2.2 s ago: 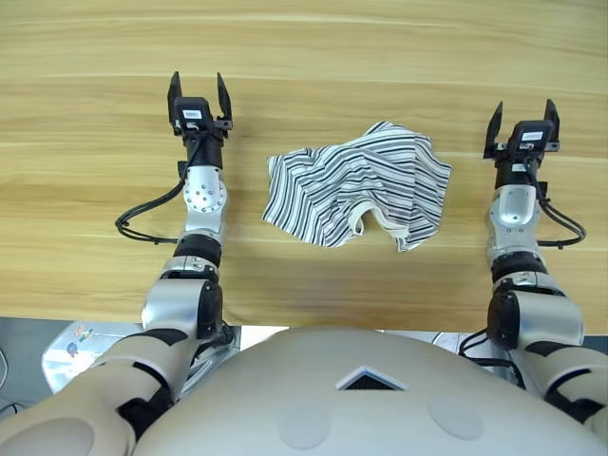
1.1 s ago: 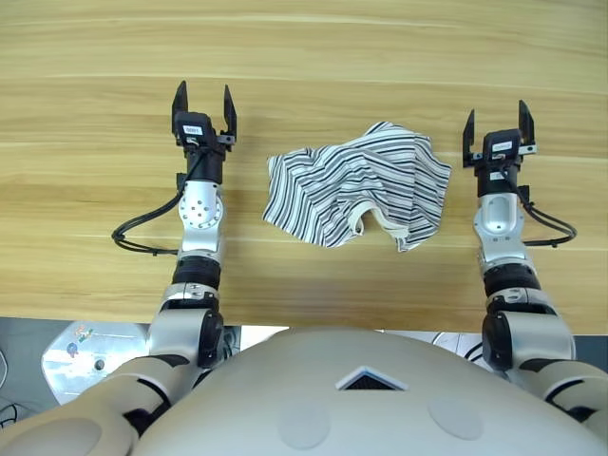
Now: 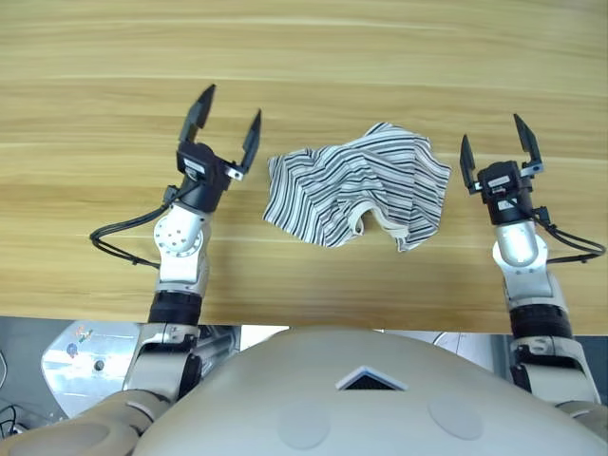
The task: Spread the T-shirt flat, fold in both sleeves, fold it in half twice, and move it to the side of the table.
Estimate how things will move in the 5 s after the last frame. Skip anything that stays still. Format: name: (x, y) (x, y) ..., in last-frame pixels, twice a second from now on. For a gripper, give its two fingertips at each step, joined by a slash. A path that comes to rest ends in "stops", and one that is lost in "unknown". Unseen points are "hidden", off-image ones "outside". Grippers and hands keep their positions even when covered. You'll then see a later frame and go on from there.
black and white striped T-shirt: (359, 186) (359, 186) (359, 186) (359, 186) (359, 186) (358, 186) (358, 185) (358, 184) (357, 182) (355, 180) (344, 199)
left gripper: (214, 85)/(260, 109) (262, 195)/(282, 226) (298, 224)/(304, 256) (304, 218)/(308, 250) (312, 216)/(315, 246) (323, 215)/(324, 243) (330, 212)/(330, 240) (324, 207)/(325, 234) (321, 207)/(321, 224) (306, 198)/(308, 206) (276, 229)/(276, 237)
right gripper: (465, 134)/(515, 114) (444, 234)/(470, 205) (416, 242)/(433, 207) (420, 237)/(428, 218) (421, 235)/(424, 222) (418, 233)/(419, 222) (415, 230)/(414, 222) (411, 229)/(409, 221) (408, 230)/(406, 221) (408, 228)/(407, 220) (421, 248)/(420, 239)

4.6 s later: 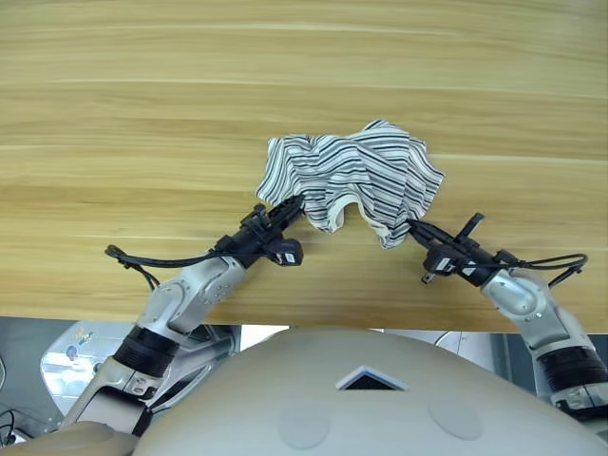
black and white striped T-shirt: (354, 180) (342, 204) (350, 188) hidden (333, 155) (328, 159) (323, 163) stops
left gripper: (303, 196)/(305, 202) (270, 237)/(269, 245) (234, 195)/(234, 202) outside (253, 219)/(252, 227) (196, 202)/(208, 212) (140, 185)/(163, 198) (173, 214)/(181, 228) (199, 184)/(201, 202) (203, 197)/(205, 207) (206, 190)/(208, 197)
right gripper: (409, 228)/(408, 219) (424, 253)/(423, 244) (469, 169)/(467, 159) outside (438, 209)/(437, 200) (455, 214)/(462, 201) (471, 219)/(487, 201) (464, 198)/(481, 183) (468, 210)/(486, 198) stops

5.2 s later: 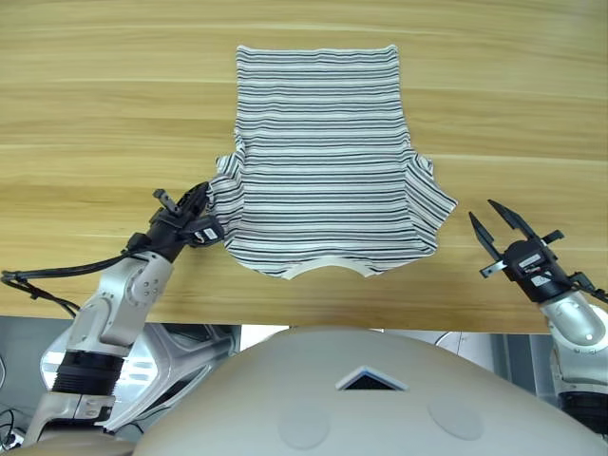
left gripper: (207, 182)/(210, 189) (258, 197)/(257, 205) (268, 206)/(273, 219) (256, 209)/(265, 228) (247, 162)/(270, 185) (256, 157)/(279, 183) (260, 160)/(284, 185) (264, 164)/(286, 190) (267, 168)/(288, 195) (270, 175)/(291, 199) (268, 180)/(289, 203)
right gripper: (469, 211)/(488, 199) (465, 212)/(483, 199) (462, 212)/(481, 199) (474, 200)/(487, 187) (460, 207)/(469, 194) (450, 210)/(458, 195) (443, 209)/(445, 191) (442, 196)/(442, 184) (418, 205)/(414, 196) (388, 217)/(384, 204) (376, 215)/(385, 192)

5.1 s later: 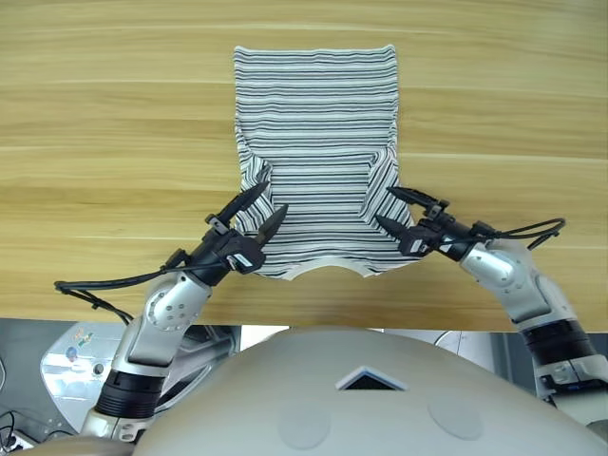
black and white striped T-shirt: (320, 162) (320, 162) (320, 162) (320, 162) (321, 162) (322, 163) (327, 177) (335, 197) (331, 165) (328, 137) (326, 133)
left gripper: (268, 181)/(288, 204) (197, 188)/(211, 211) (232, 216)/(231, 244) (253, 227)/(246, 249) (257, 240)/(251, 252) (260, 243)/(257, 252) (266, 258)/(262, 267) (273, 270)/(269, 280) (253, 174)/(255, 182) (237, 96)/(245, 105) (209, 74)/(241, 79)
right gripper: (374, 215)/(387, 188) (436, 204)/(457, 177) (431, 237)/(441, 210) (414, 248)/(418, 220) (412, 250)/(410, 221) (411, 248)/(403, 228) (414, 266)/(407, 258) (420, 279)/(415, 270) (414, 185)/(412, 173) (405, 105)/(409, 90) (396, 81)/(421, 58)

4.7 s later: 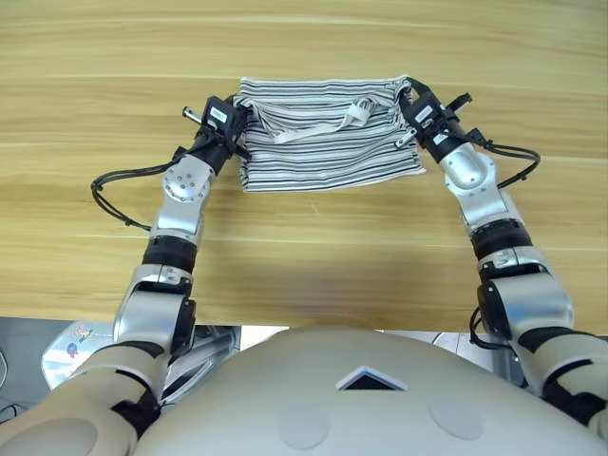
black and white striped T-shirt: (327, 134) (326, 132) (326, 131) (329, 156) (363, 193) (384, 209) (384, 212) (384, 215) (384, 216) (380, 192) (348, 181)
left gripper: (237, 95)/(248, 105) (190, 60)/(236, 62) (133, 50)/(196, 41) (116, 32)/(191, 31) (189, 51)/(253, 86) (247, 78)/(294, 132) (268, 88)/(306, 142) (290, 98)/(318, 153) (332, 125)/(353, 185) (353, 146)/(376, 197) (302, 161)/(350, 184)
right gripper: (399, 96)/(408, 78) (394, 72)/(429, 44) (366, 88)/(403, 55) (333, 148)/(356, 112) (349, 188)/(371, 150) (380, 186)/(411, 148) (403, 168)/(444, 132) (427, 150)/(476, 116) (445, 128)/(499, 96) (457, 102)/(515, 73) (457, 95)/(517, 68)

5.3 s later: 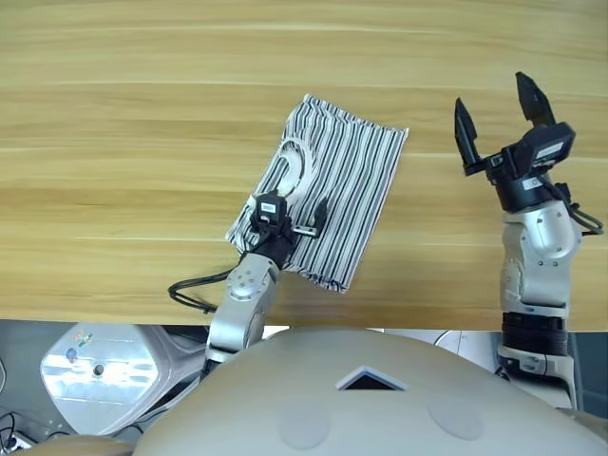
black and white striped T-shirt: (322, 193) (319, 194) (321, 195) (334, 201) (341, 202) (340, 202) (339, 202) (340, 201) (340, 200) (343, 202) (351, 202)
left gripper: (263, 194)/(327, 198) (270, 139)/(335, 150) (184, 183)/(242, 178) (214, 198)/(269, 206) (223, 202)/(268, 219) (193, 203)/(211, 247) (268, 239)/(263, 273) (290, 263)/(283, 277) (291, 263)/(285, 272) (295, 259)/(289, 268) (299, 240)/(293, 251)
right gripper: (458, 98)/(518, 72) (430, 168)/(472, 140) (420, 180)/(457, 151) (419, 176)/(458, 146) (417, 195)/(448, 165) (412, 247)/(427, 215) (393, 282)/(396, 244) (388, 285)/(384, 252) (384, 283)/(379, 264) (394, 268)/(388, 256) (418, 251)/(415, 239)

